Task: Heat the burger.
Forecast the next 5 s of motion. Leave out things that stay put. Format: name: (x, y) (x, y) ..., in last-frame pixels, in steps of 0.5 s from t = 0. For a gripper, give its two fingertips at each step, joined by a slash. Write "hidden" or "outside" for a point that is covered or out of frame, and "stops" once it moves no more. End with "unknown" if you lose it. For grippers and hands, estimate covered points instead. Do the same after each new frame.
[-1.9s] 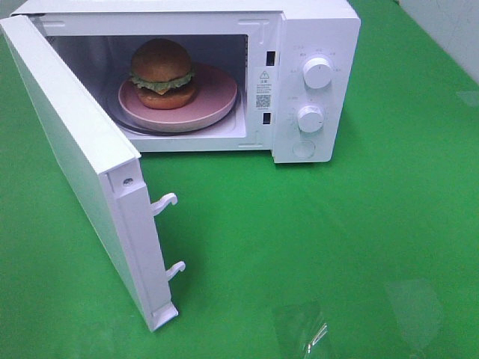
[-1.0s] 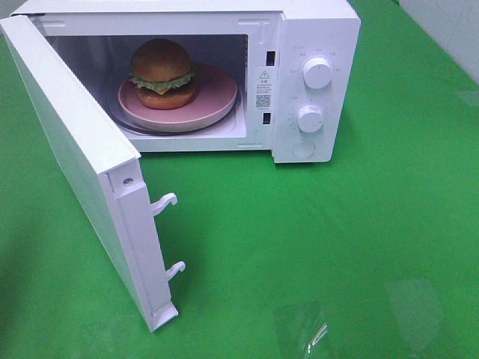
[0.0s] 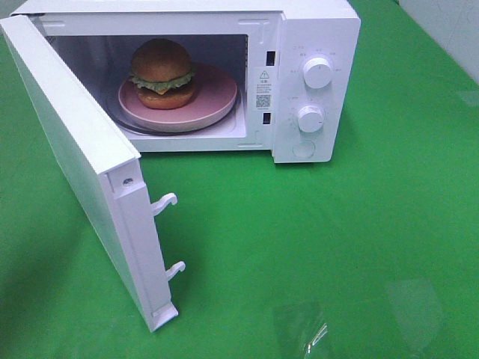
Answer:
white microwave door: (85, 164) (89, 162) (132, 135) (151, 112) (155, 100) (156, 98) stops
left gripper: outside (57, 135)/(59, 141) (122, 115)/(125, 120) (170, 90)/(175, 94) (209, 72)/(213, 75) (239, 76)/(244, 79) (248, 77)/(253, 80) (251, 96)/(255, 99) (239, 179)/(238, 184) (209, 267)/(205, 274) outside

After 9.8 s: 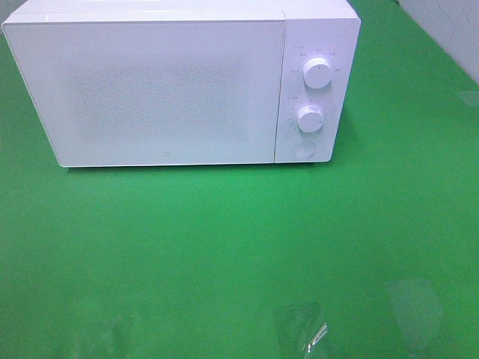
right gripper: outside outside (448, 39)/(454, 32) (436, 55)/(443, 49) (389, 98)/(426, 98) (339, 144)/(399, 145) (304, 144)/(367, 144) (279, 119)/(342, 119) (282, 110)/(341, 110) (284, 112)/(337, 112) (289, 116)/(331, 116)

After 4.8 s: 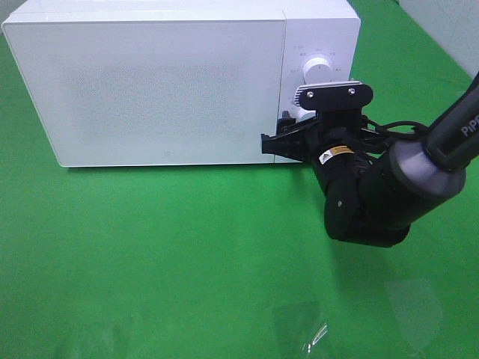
right gripper: (287, 116)/(334, 116) (293, 117)/(327, 117) (297, 115)/(322, 120) (302, 109)/(317, 128) (309, 106)/(311, 132) (310, 106)/(309, 132) (310, 106)/(309, 132) (315, 107)/(314, 135) (325, 111)/(327, 133) (333, 115)/(340, 119) (330, 137)/(338, 132)

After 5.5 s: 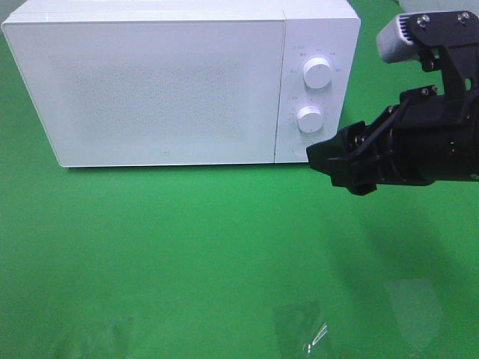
right gripper: (308, 156)/(312, 149) (394, 206)/(397, 199) outside outside outside outside outside outside outside outside outside

